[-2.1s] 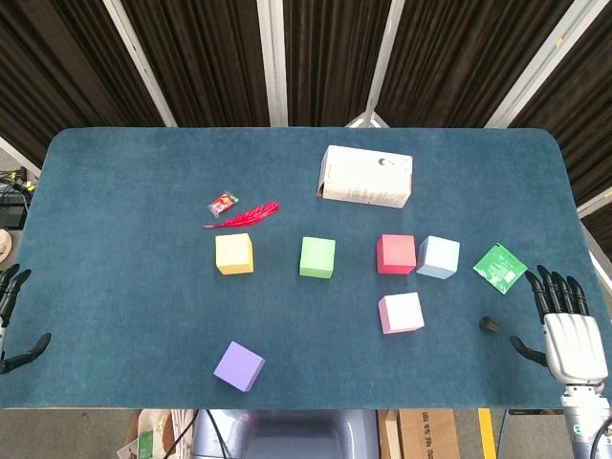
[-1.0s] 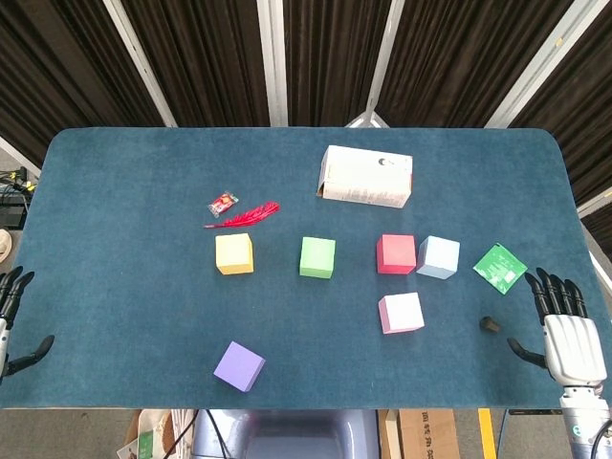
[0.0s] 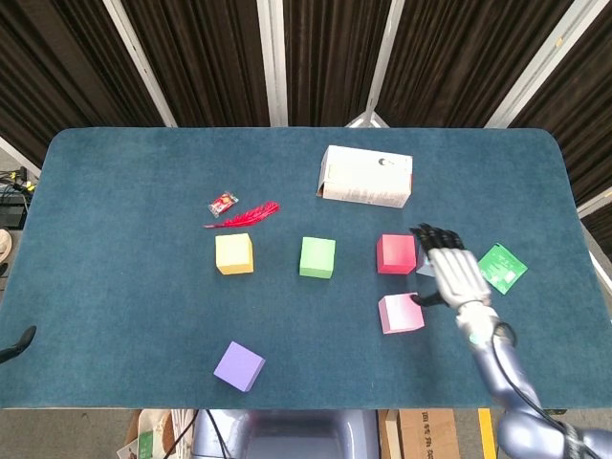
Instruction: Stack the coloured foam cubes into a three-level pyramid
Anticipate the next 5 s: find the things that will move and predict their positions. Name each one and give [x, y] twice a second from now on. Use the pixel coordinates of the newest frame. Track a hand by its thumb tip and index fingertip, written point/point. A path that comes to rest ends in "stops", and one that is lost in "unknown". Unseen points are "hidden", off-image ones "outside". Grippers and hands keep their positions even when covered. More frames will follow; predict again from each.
red foam cube: [396, 253] [396, 253] [396, 253] [396, 253] [396, 253] [396, 253] [391, 253] [375, 257] [361, 264] stops
left hand: [34, 327]/[8, 265] [31, 324]/[0, 263] [34, 323]/[3, 262] [36, 323]/[8, 261] [37, 322]/[8, 260] [37, 322]/[4, 260] [35, 321]/[2, 259] [31, 320]/[0, 258] [28, 319]/[0, 257] [23, 319]/[0, 256] [20, 317]/[0, 255]
right hand: [412, 297]/[411, 229] [383, 281]/[381, 218] [392, 275]/[394, 220] [398, 274]/[402, 225] [396, 274]/[399, 228] [392, 273]/[395, 229] [387, 270]/[390, 229] [373, 274]/[374, 232] [359, 281]/[358, 238] [357, 278]/[358, 235] [353, 278]/[356, 234]

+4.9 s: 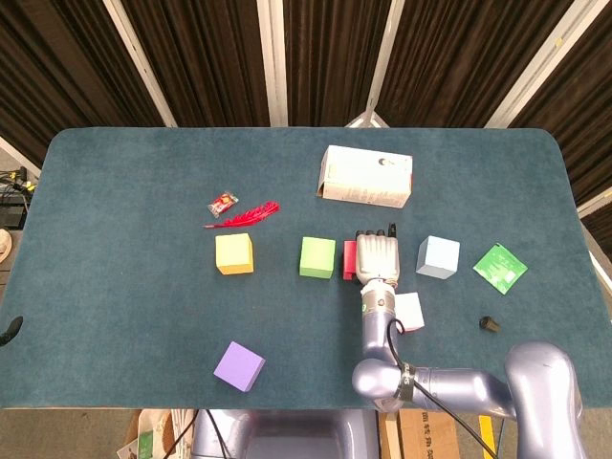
right hand: [355, 278]/[358, 234] [348, 279]/[350, 235] stops

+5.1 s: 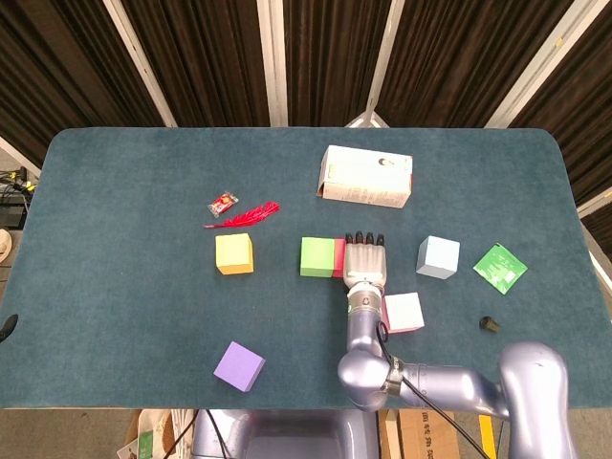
left hand: [16, 315]/[0, 252] [13, 309]/[0, 249] [38, 315]/[5, 251] [76, 306]/[67, 234] [135, 287]/[142, 218] [201, 283]/[207, 223] [230, 277]/[235, 220] [230, 276]/[233, 223] [233, 275]/[238, 227] stops
right hand: [345, 280]/[348, 234] [354, 275]/[356, 212] [428, 267]/[445, 200] [488, 320]/[518, 253] [518, 333]/[535, 270] [515, 334]/[532, 271] [518, 334]/[535, 271] [518, 335]/[536, 273] [518, 335]/[536, 273] [519, 336]/[538, 273] [521, 336]/[542, 274]

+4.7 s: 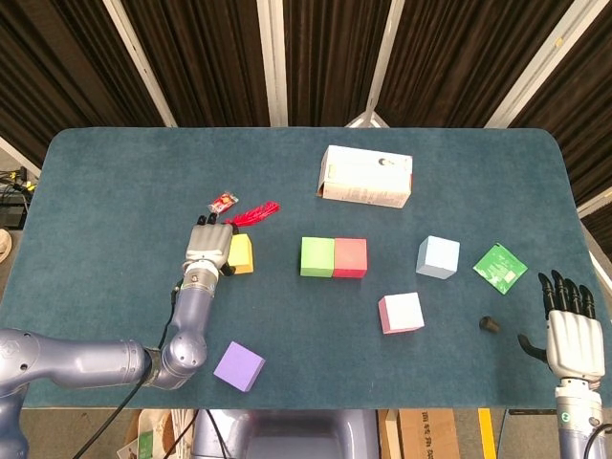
yellow foam cube: [234, 253] [238, 253] [263, 253] [270, 252] [277, 252] [283, 258] stops
left hand: [232, 272]/[237, 229] [236, 272]/[242, 228] [254, 273]/[267, 226] [262, 272]/[273, 225] [270, 272]/[281, 227] [279, 277]/[288, 232] stops
right hand: [519, 336]/[539, 273] [522, 336]/[544, 274] [525, 337]/[548, 275] [527, 337]/[551, 275] [529, 336]/[553, 275] [531, 336]/[556, 275] stops

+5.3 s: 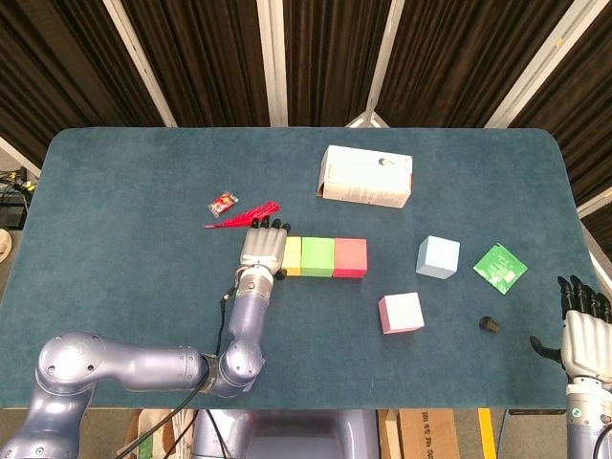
left hand: [282, 277]/[289, 226] [291, 261]/[296, 203] [210, 252]/[206, 182] [82, 301]/[58, 234] [60, 319]/[27, 256] [58, 313]/[24, 251] [60, 311]/[27, 250] stops
right hand: [531, 338]/[558, 277] [532, 337]/[558, 277] [514, 335]/[537, 272] [475, 314]/[493, 245] [441, 282]/[452, 212] [428, 269]/[444, 206] [431, 274]/[444, 219] [435, 275]/[446, 227] [436, 274]/[447, 229] stops

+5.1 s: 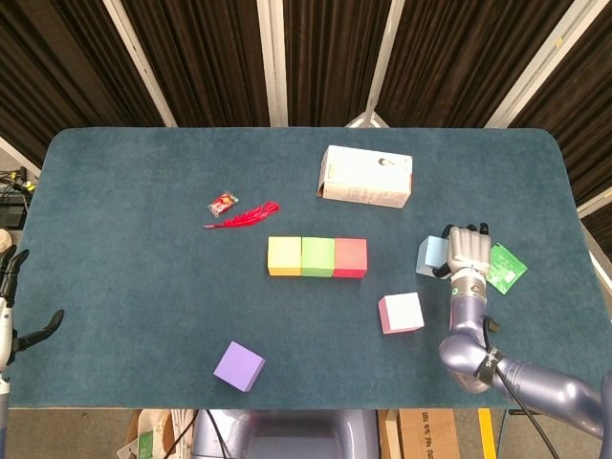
light blue foam cube: [438, 257] [436, 256] [412, 246] [371, 236] [338, 237] [335, 241] [337, 242] [334, 243] stops
left hand: [63, 310]/[28, 251] [60, 309]/[24, 249] [55, 309]/[19, 249] [48, 307]/[11, 247] [40, 304]/[2, 245] [36, 303]/[0, 243] stops
right hand: [434, 272]/[444, 233] [432, 268]/[442, 232] [410, 260]/[417, 219] [373, 253]/[374, 206] [340, 254]/[338, 205] [335, 257]/[334, 210] [336, 258]/[337, 211] [332, 260]/[334, 212] stops

